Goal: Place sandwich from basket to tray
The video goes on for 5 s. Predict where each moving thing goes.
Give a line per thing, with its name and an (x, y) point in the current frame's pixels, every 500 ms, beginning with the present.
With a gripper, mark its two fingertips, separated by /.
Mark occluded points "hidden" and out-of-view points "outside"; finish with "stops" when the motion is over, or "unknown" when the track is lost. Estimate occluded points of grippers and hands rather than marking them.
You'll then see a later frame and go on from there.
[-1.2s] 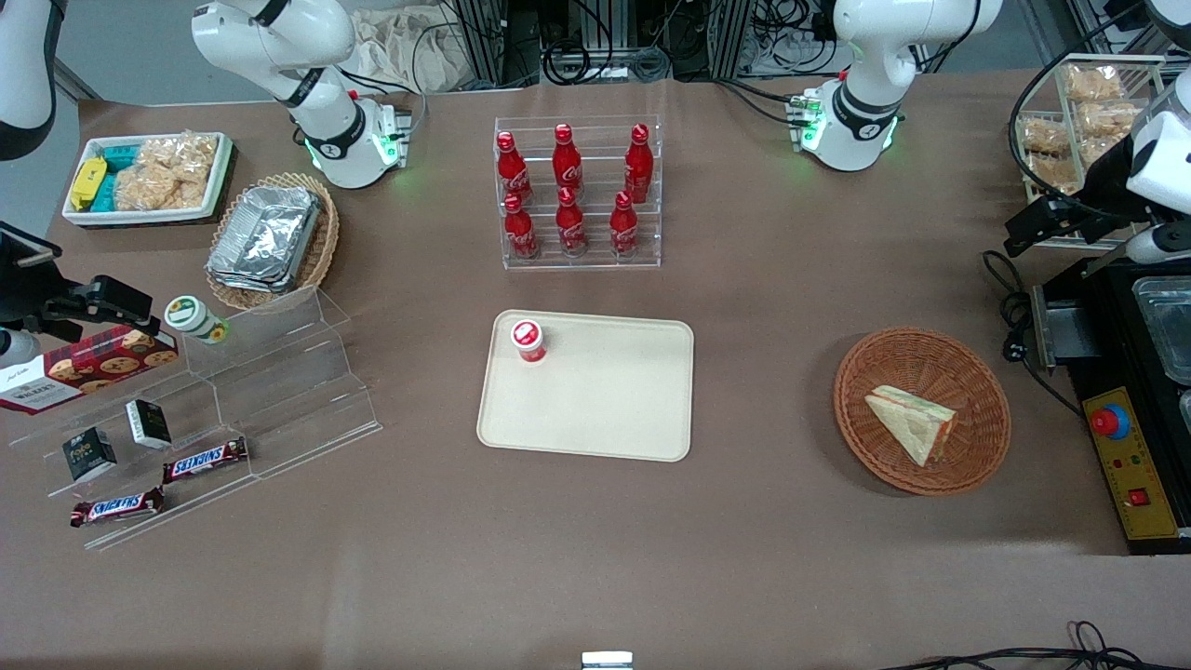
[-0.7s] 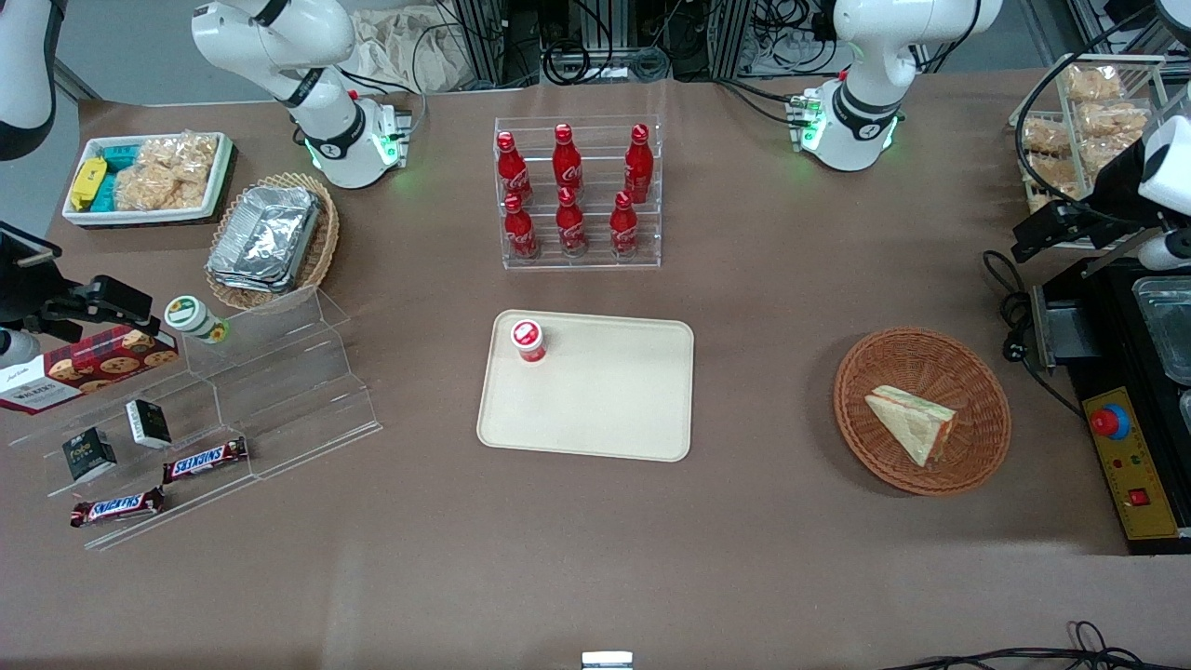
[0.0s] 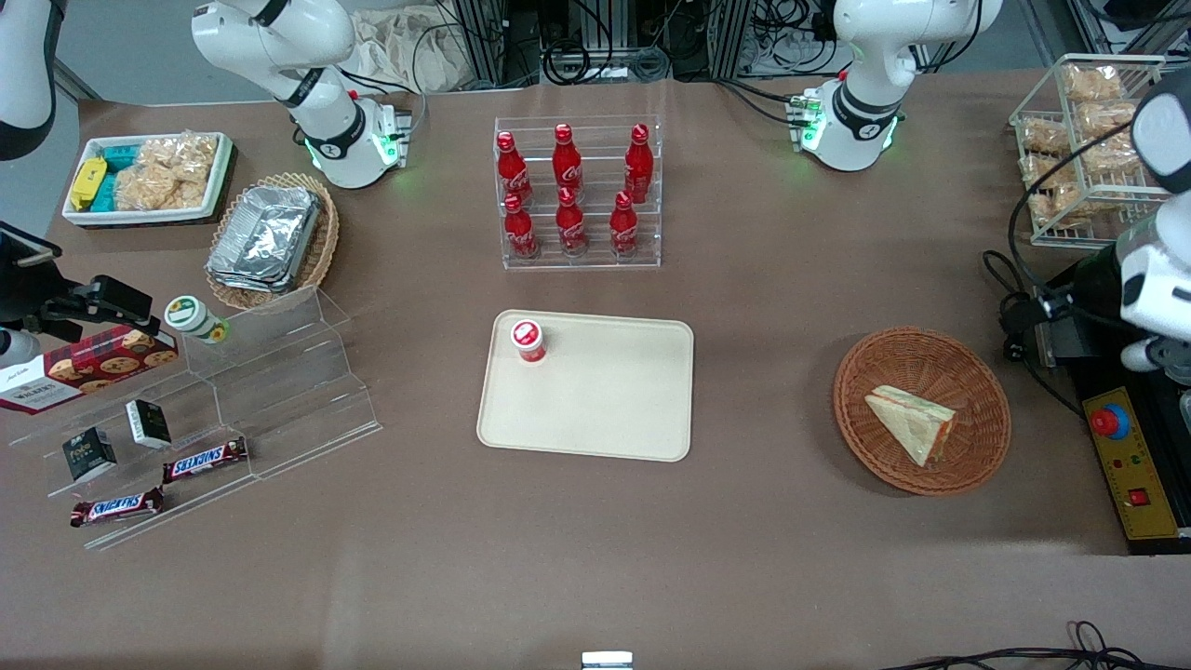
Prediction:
triangular sandwich: (912, 421) (912, 421) (912, 421) (909, 422) (920, 413) (981, 346) (931, 235) (763, 214) hidden hidden hidden
gripper: (1011, 339)/(1068, 317) (978, 408)/(1019, 379) (941, 444)/(973, 414) (920, 446)/(949, 418) (924, 444)/(934, 436) (1016, 361)/(1029, 356) (947, 220)/(960, 216) (735, 240)/(747, 236) (667, 354)/(677, 351) (655, 383)/(663, 381) (647, 402)/(672, 392)

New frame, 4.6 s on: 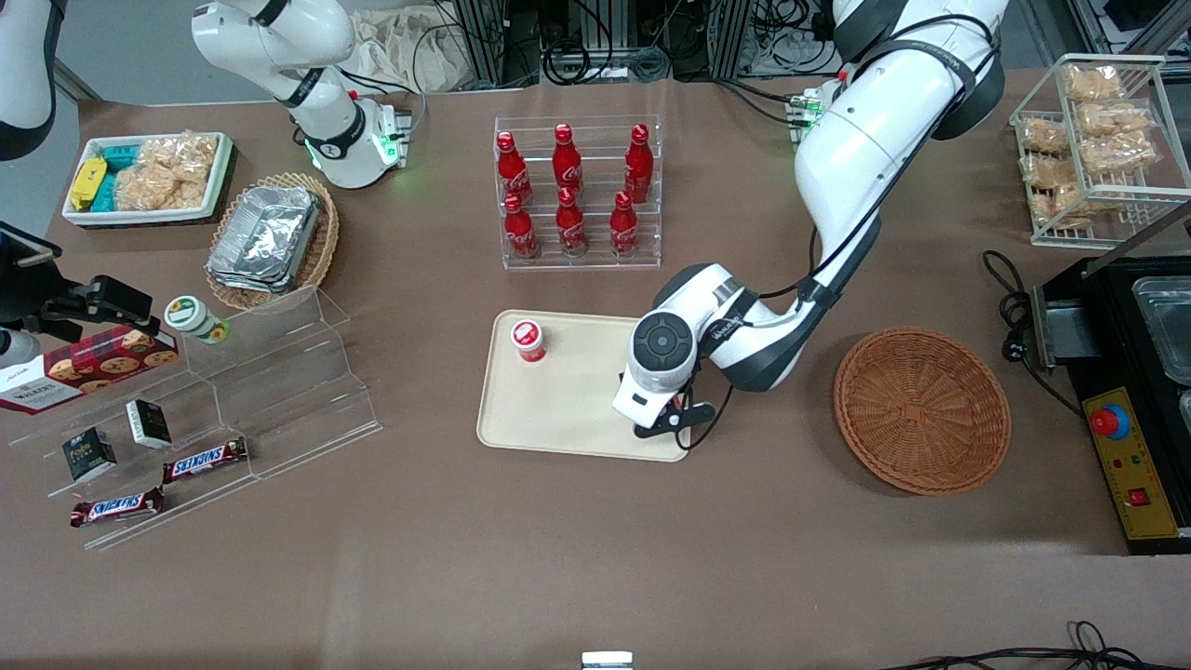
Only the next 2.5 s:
gripper: (655, 385)/(664, 383) (647, 406)/(677, 392) (746, 364)/(800, 323) (896, 347)/(956, 308) (987, 351)/(1059, 330) (996, 308)/(1065, 298)

